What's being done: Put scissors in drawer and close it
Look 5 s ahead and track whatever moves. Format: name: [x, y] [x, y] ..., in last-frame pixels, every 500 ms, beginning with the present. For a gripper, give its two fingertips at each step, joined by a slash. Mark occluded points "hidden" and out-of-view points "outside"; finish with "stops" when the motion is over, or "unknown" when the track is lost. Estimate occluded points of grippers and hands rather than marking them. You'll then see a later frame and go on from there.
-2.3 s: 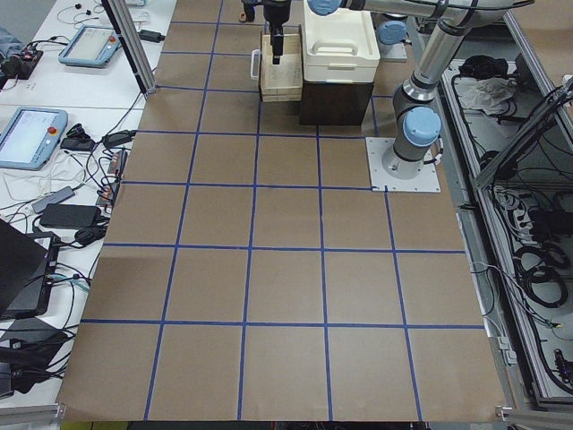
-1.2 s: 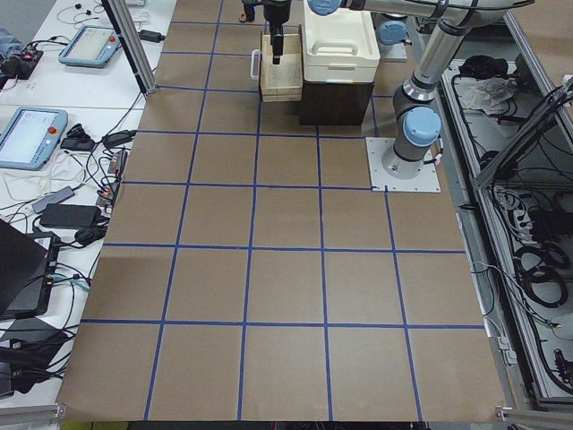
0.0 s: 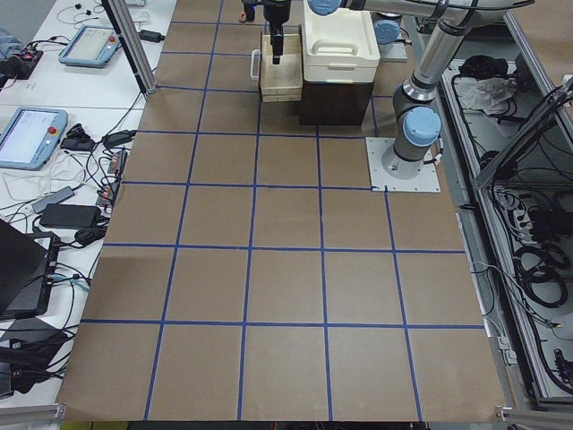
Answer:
robot's right gripper: outside outside outside outside outside outside [260, 5]/[244, 1] [259, 7]/[243, 5] [259, 11]/[244, 9] [257, 12]/[245, 10] [252, 8]/[247, 8]

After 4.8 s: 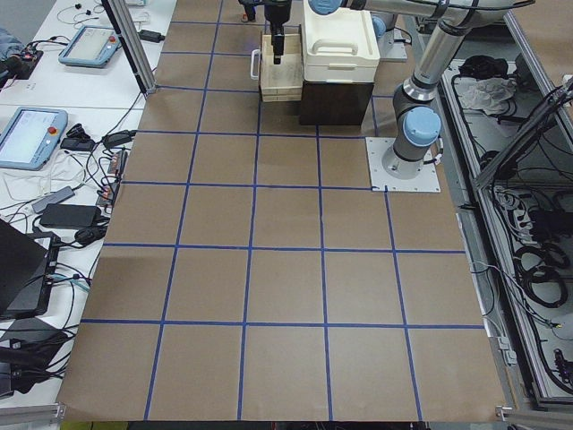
orange-handled scissors: [247, 14] [246, 6] hidden hidden hidden [260, 26] [269, 41] [274, 53] [277, 62] [279, 66] [279, 67]
robot's right gripper: [253, 10]/[248, 9] [250, 1]/[245, 1] outside outside [256, 5]/[250, 4] [265, 23]/[258, 22] [273, 39]/[266, 39] [277, 52]/[270, 52] [281, 59]/[274, 59] [282, 63]/[275, 63] [282, 63]/[275, 64]

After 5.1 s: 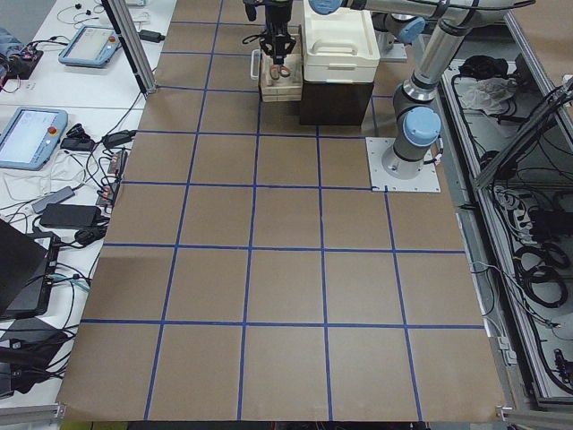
robot's left gripper: [278, 64]/[276, 47] [278, 65]/[276, 47] [278, 64]/[276, 47] [278, 64]/[276, 47] [278, 64]/[276, 47] [278, 64]/[276, 47] [278, 65]/[275, 47] [268, 66]/[266, 49] [251, 64]/[249, 47] [240, 64]/[237, 48] [237, 70]/[234, 55]
robot's right gripper: [282, 64]/[275, 64] [287, 61]/[266, 60] [278, 45]/[258, 38] [267, 23]/[257, 11] [260, 4]/outside outside outside stops

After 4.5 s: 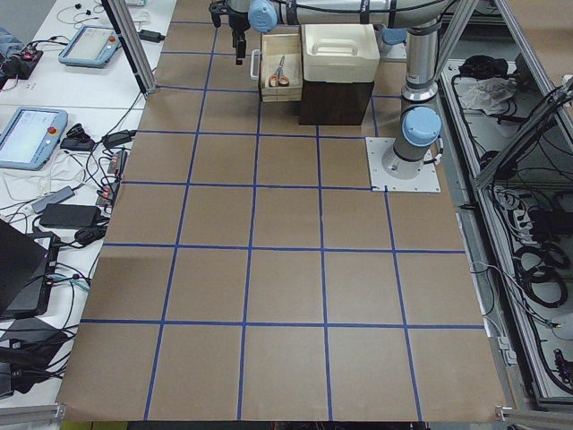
wooden drawer with white handle: [280, 67] [280, 67] [280, 67] [288, 67] [304, 67] [310, 67] [315, 67] [320, 67] stops
robot's left gripper: [240, 65]/[236, 49] [237, 71]/[234, 56] [241, 76]/[239, 62] [254, 77]/[253, 63] [275, 80]/[276, 65] [289, 85]/[291, 70] [274, 80]/[277, 65] [260, 55]/[263, 41] [281, 50]/[282, 34] [286, 66]/[286, 49] [276, 67]/[276, 49]

